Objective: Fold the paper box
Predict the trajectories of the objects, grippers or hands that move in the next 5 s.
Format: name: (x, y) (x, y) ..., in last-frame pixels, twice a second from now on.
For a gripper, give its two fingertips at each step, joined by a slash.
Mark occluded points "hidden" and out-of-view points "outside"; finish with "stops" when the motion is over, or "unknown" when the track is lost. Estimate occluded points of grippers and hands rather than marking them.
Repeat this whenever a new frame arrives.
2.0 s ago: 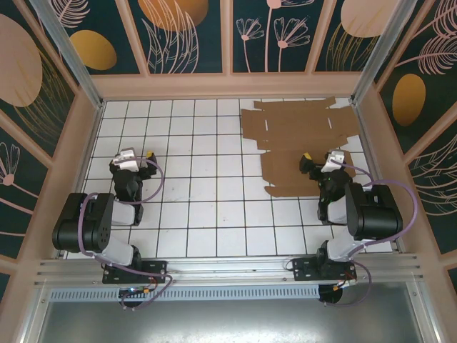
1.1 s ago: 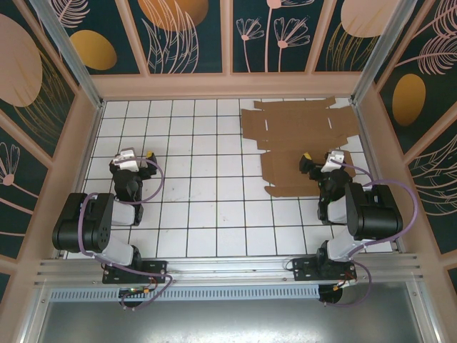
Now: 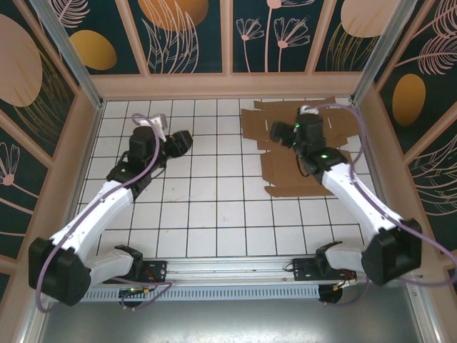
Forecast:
brown cardboard box blank: (303, 146) (303, 146) (284, 156) (270, 161) (263, 159) (239, 158) (224, 159) (224, 159) (223, 159) (223, 161) (224, 163)
robot's left gripper: (177, 137)/(189, 134) (195, 164)/(195, 164) (199, 158)/(199, 158) (232, 162)/(232, 162) (236, 177)/(236, 177) (214, 173)/(214, 173) (214, 155)/(214, 155) (209, 159)/(209, 159) (206, 159)/(206, 159) (205, 155)/(205, 155) (201, 158)/(202, 157)
robot's right gripper: (278, 126)/(302, 131) (297, 175)/(297, 175) (244, 177)/(245, 177) (256, 145)/(268, 148) (271, 166)/(283, 168) (235, 167)/(246, 168) (244, 142)/(256, 148) (253, 141)/(267, 142) (247, 168)/(260, 167) (252, 155)/(270, 158) (267, 152)/(285, 158)

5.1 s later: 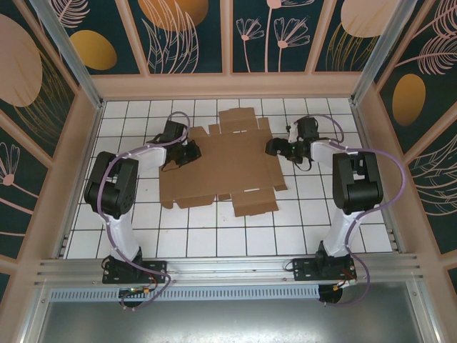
brown cardboard box blank: (224, 164) (223, 164) (222, 164) (222, 164) (223, 162) (226, 160) (227, 158) (222, 160) (224, 158) (230, 155) (232, 156)
robot's left gripper: (197, 155)/(199, 154) (194, 158)/(194, 158) (194, 157)/(194, 157) (194, 157)/(194, 157) (195, 156)/(195, 156) (198, 156)/(199, 156) (210, 159)/(210, 159) (221, 167)/(221, 167) stops
robot's right gripper: (267, 150)/(285, 155) (265, 151)/(281, 156) (259, 155)/(268, 161) (262, 157)/(266, 164) (263, 161)/(264, 163) (267, 155)/(268, 155) (262, 138)/(263, 138) (222, 146)/(226, 145) (243, 133)/(249, 132) (256, 133)/(261, 131) (262, 136)/(267, 134)

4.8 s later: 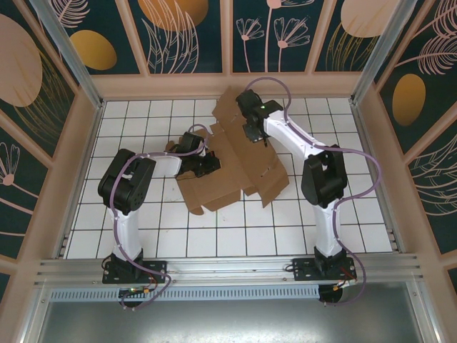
robot's left gripper: (219, 167)/(219, 167) (219, 167)/(219, 167) (216, 165)/(216, 165) (215, 165)/(215, 165) (214, 164)/(214, 164) (213, 163)/(213, 163) (211, 165)/(211, 165) (211, 165)/(211, 165) (209, 165)/(209, 165) (207, 158)/(207, 158) (192, 153)/(192, 153)
robot's right gripper: (259, 134)/(264, 132) (267, 140)/(271, 137) (274, 156)/(279, 156) (276, 158)/(283, 158) (278, 157)/(283, 158) (274, 158)/(275, 157) (275, 150)/(279, 150) (277, 158)/(286, 159) (275, 153)/(278, 153) (275, 129)/(287, 127) (274, 135)/(275, 135)

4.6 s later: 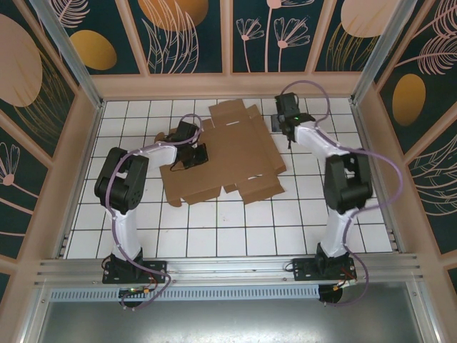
brown cardboard box blank: (224, 154) (223, 155) (222, 155) (226, 165) (230, 175) (231, 177) (232, 178) (234, 182) stops
robot's left gripper: (205, 159)/(205, 159) (189, 151)/(190, 151) (189, 163)/(189, 163) (211, 184)/(211, 184) (225, 196)/(225, 196) (225, 142)/(225, 142) (219, 154)/(219, 154) (216, 162)/(216, 161) (216, 162)/(216, 162) (218, 157)/(219, 157) (219, 158)/(219, 158)
robot's right gripper: (279, 122)/(298, 121) (268, 145)/(269, 146) (266, 155)/(266, 155) (265, 139)/(265, 139) (259, 142)/(260, 142) (264, 128)/(274, 131) (253, 155)/(263, 156) (252, 155)/(261, 155) (258, 157)/(268, 157) (270, 127)/(282, 131) (268, 132)/(277, 135)

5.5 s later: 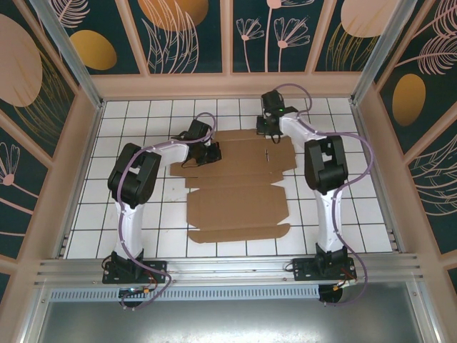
robot's right gripper: (264, 129)/(265, 129) (251, 126)/(253, 126) (281, 127)/(296, 131) (281, 140)/(291, 145) (281, 150)/(284, 151) (273, 142)/(276, 142) (275, 141)/(275, 141) (284, 149)/(288, 151) (281, 149)/(281, 149) (264, 148)/(264, 148) (254, 152)/(255, 152)

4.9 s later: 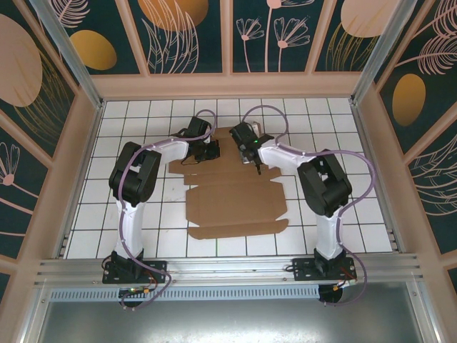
robot's left gripper: (218, 155)/(218, 155) (217, 154)/(217, 154) (217, 154)/(218, 154) (218, 155)/(218, 155) (218, 155)/(218, 155) (218, 155)/(218, 155) (218, 155)/(218, 155) (214, 141)/(219, 139) (181, 130)/(196, 123) (179, 129)/(192, 124) (179, 137)/(192, 131)
robot's right gripper: (255, 151)/(256, 151) (255, 150)/(255, 150) (273, 147)/(273, 147) (270, 152)/(280, 148) (277, 164)/(291, 166) (267, 167)/(273, 168) (259, 159)/(267, 160) (251, 157)/(268, 157) (235, 165)/(256, 161) (235, 163)/(254, 160) (233, 162)/(252, 159)

